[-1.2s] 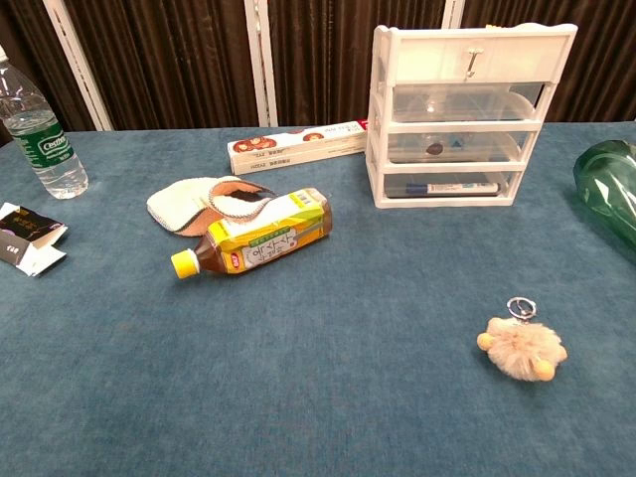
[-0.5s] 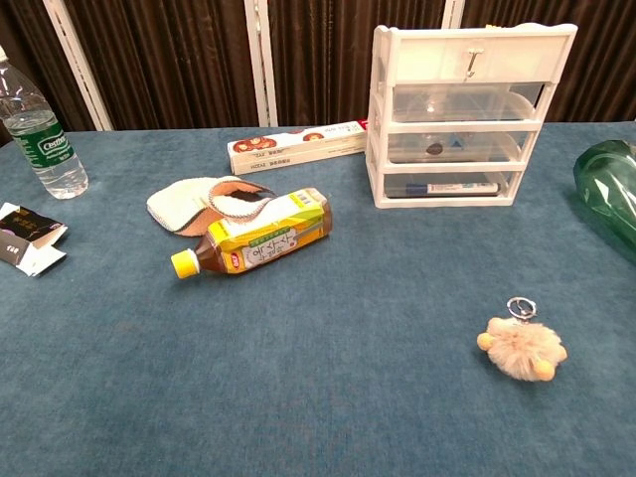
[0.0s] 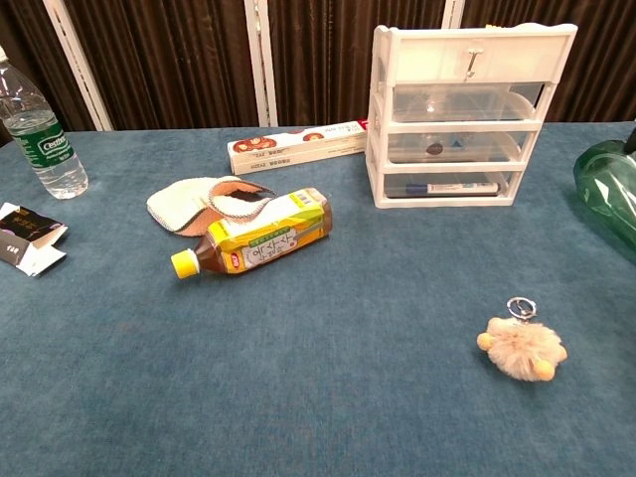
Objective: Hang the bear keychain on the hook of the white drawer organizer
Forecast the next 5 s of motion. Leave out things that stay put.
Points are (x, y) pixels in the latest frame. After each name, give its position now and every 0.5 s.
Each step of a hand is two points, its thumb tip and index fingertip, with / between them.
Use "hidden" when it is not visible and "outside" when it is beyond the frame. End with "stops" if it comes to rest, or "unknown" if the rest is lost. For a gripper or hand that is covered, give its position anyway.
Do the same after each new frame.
fluffy bear keychain: (523, 345) (523, 345) (523, 345) (523, 345) (523, 345) (524, 346) (523, 346) (520, 346) (520, 346) (518, 343) (501, 288)
right robot hand: (634, 207)/(625, 152) (561, 289)/(547, 238) (539, 313)/(531, 272) (523, 315)/(520, 283) (524, 316)/(522, 292) (531, 322)/(528, 304) (525, 320)/(519, 302) (517, 318)/(508, 287) (518, 319)/(517, 298) (510, 311)/(512, 285) (506, 253)/(511, 226)

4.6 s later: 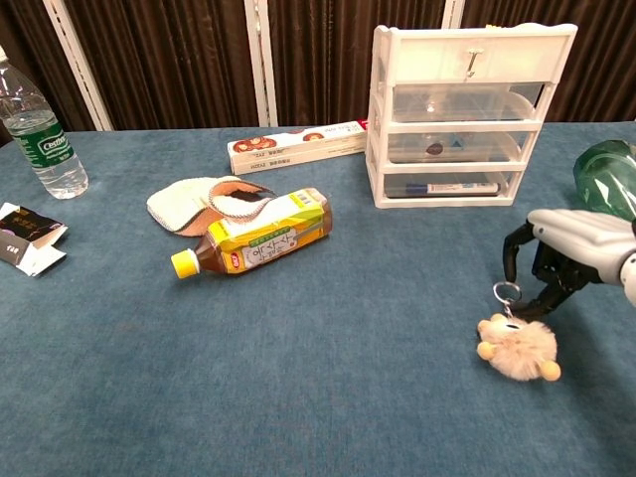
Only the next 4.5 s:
fluffy bear keychain: (518, 342) (496, 274) (470, 206) (458, 163) (453, 138) (451, 131) (456, 127) (459, 126) (461, 137) (460, 141)
right robot hand: (508, 309)/(511, 282) (506, 239)/(512, 212) (484, 166)/(494, 140) (468, 122)/(482, 97) (459, 99)/(475, 74) (457, 95)/(473, 71) (463, 90)/(482, 67) (469, 89)/(488, 67) (468, 110)/(487, 83) (486, 107)/(510, 54)

